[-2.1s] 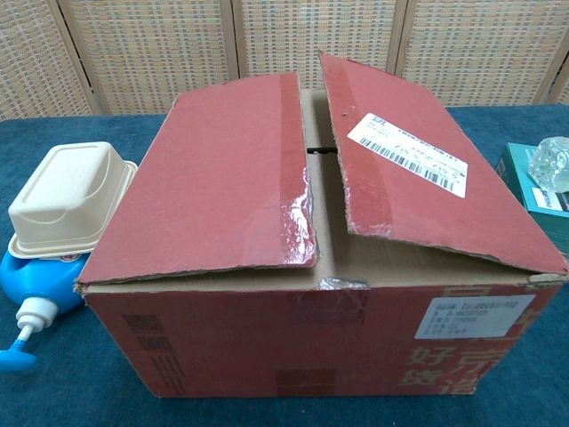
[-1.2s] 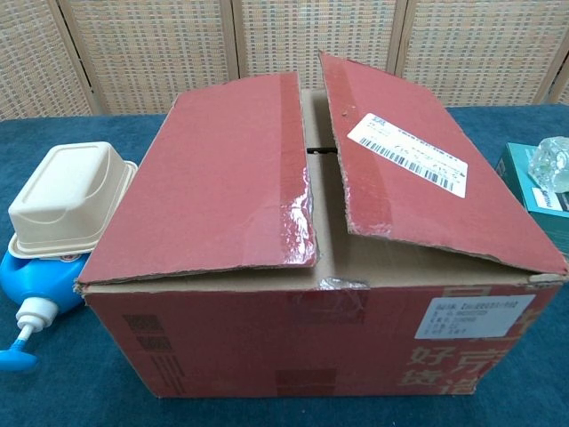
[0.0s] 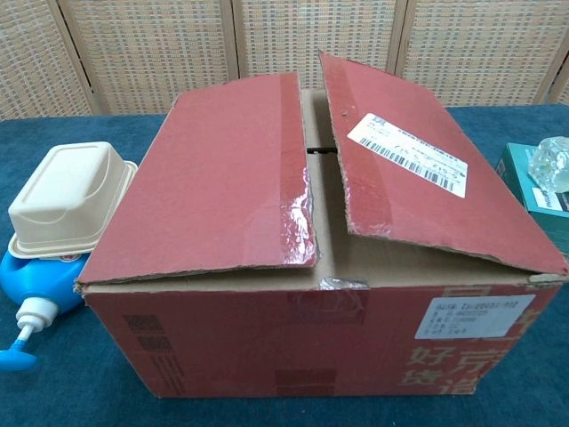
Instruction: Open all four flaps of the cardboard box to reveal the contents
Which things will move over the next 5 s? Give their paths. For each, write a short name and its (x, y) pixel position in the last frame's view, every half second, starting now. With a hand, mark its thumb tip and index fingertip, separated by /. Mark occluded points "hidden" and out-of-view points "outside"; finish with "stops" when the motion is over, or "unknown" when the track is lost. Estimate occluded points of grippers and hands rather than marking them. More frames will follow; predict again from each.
right robot hand: outside (418, 0)/(333, 5) (383, 10)/(308, 54) (365, 34)/(297, 82) (356, 45)/(299, 98) (352, 49)/(306, 110) (366, 12)/(319, 76) (422, 0)/(372, 12) outside outside outside

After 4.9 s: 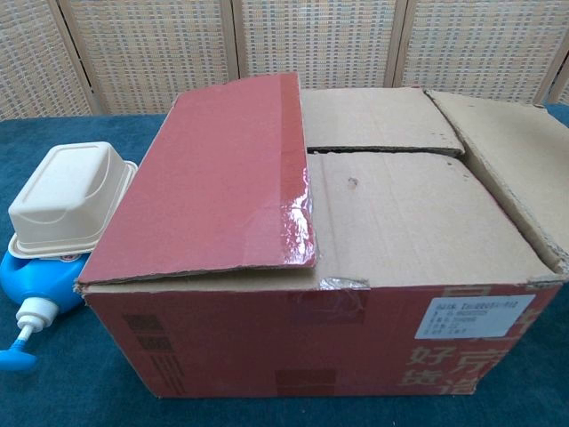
left robot hand: outside (0, 36)/(40, 43) (94, 32)/(175, 49) (218, 39)/(304, 75) (290, 66)/(350, 121) (300, 85)/(338, 149) (278, 51)/(313, 121) (236, 11)/(276, 61) (194, 0)/(234, 4) outside outside

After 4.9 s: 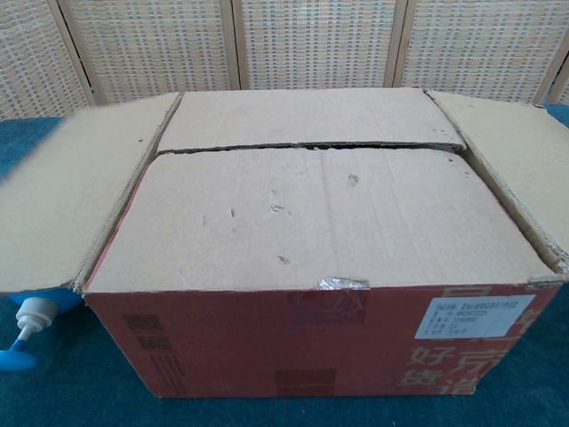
left robot hand: outside outside (148, 99)/(212, 22) (206, 127)/(249, 52) (239, 140)/(263, 66) (231, 162)/(264, 77) (222, 158)/(256, 70) (216, 138)/(246, 50) (204, 72)/(230, 9) (205, 11)/(232, 0) (210, 6)/(238, 0)

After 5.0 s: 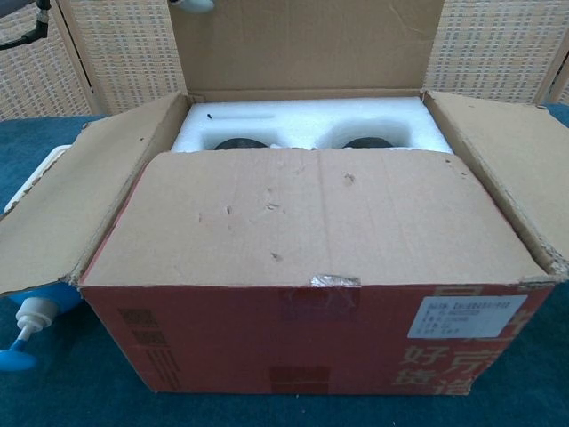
left robot hand: (210, 6)/(238, 0) (173, 12)/(204, 0) (186, 18)/(206, 0) (201, 27)/(211, 41) (205, 72)/(207, 98) (213, 121)/(213, 144) (222, 129)/(222, 148) (222, 96)/(224, 117) (209, 22)/(221, 72) (203, 1)/(228, 23) (180, 0)/(216, 4)

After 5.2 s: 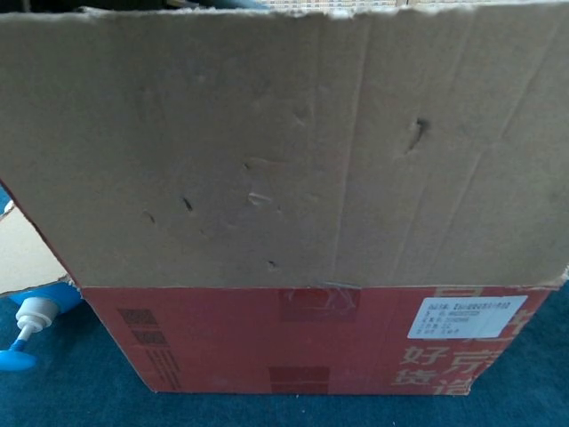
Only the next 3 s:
left robot hand: (169, 0)/(209, 0) (81, 0)/(184, 0) (68, 4)/(197, 0) (89, 6)/(175, 8) (111, 0)/(145, 28) (0, 0)/(15, 9) outside

